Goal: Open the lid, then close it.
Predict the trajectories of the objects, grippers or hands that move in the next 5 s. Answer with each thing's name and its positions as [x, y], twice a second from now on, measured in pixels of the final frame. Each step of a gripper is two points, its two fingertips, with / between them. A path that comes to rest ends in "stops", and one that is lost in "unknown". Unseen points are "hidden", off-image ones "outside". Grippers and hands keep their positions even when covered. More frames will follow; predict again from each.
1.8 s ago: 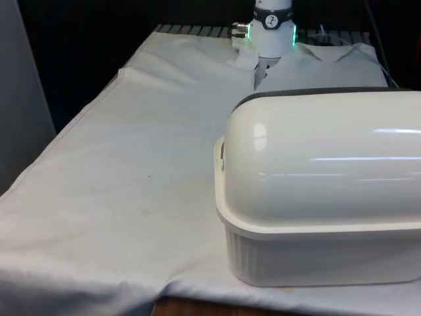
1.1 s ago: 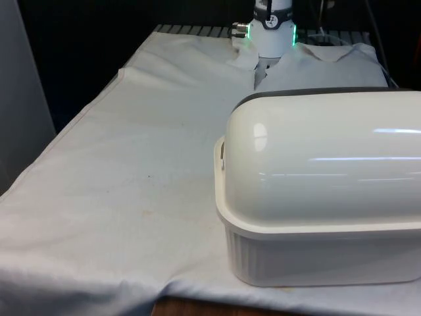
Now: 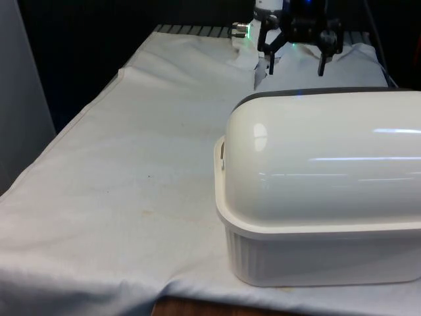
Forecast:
black robot gripper: [271, 74]/[320, 75] [280, 82]/[330, 82] [285, 95]/[335, 96] [289, 109]/[340, 109] [299, 112]/[332, 112] [309, 115]/[323, 115] [314, 116]/[320, 116] [315, 115]/[321, 115] [315, 115]/[321, 115] [316, 115]/[322, 115] [319, 108]/[325, 108]

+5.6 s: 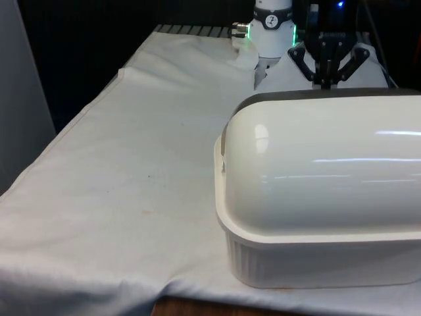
translucent gray lid with copper handle: [326, 120] [328, 121] [330, 123] [331, 126] stops
black robot gripper: [322, 100]/[328, 100] [329, 96]/[335, 96] [337, 91]/[342, 91] [342, 82]/[349, 81] [347, 71]/[355, 70] [353, 50]/[360, 49] [358, 34]/[365, 34] [347, 26]/[380, 27] [335, 19]/[395, 20] [329, 20]/[403, 21] [328, 28]/[402, 29]

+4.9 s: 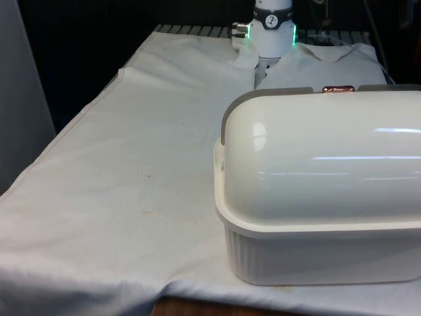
black robot gripper: [326, 26]/[405, 27] [336, 39]/[390, 39] [346, 51]/[375, 52] [351, 63]/[367, 63] [352, 74]/[363, 74] [353, 84]/[360, 84] [353, 93]/[359, 93] [350, 95]/[357, 95] [346, 94]/[352, 94] [341, 96]/[347, 96] [336, 97]/[342, 97]

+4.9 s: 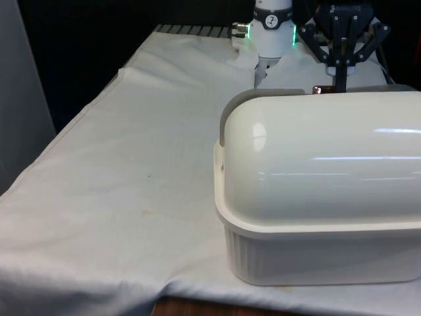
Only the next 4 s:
translucent gray lid with copper handle: [328, 122] [327, 121] [325, 120] [324, 119] [323, 117] stops
black robot gripper: [337, 97]/[343, 97] [332, 98]/[338, 98] [327, 100]/[333, 100] [323, 103]/[329, 103] [320, 107]/[326, 107] [318, 111]/[323, 111] [316, 107]/[322, 107] [314, 97]/[322, 97] [313, 88]/[322, 88]

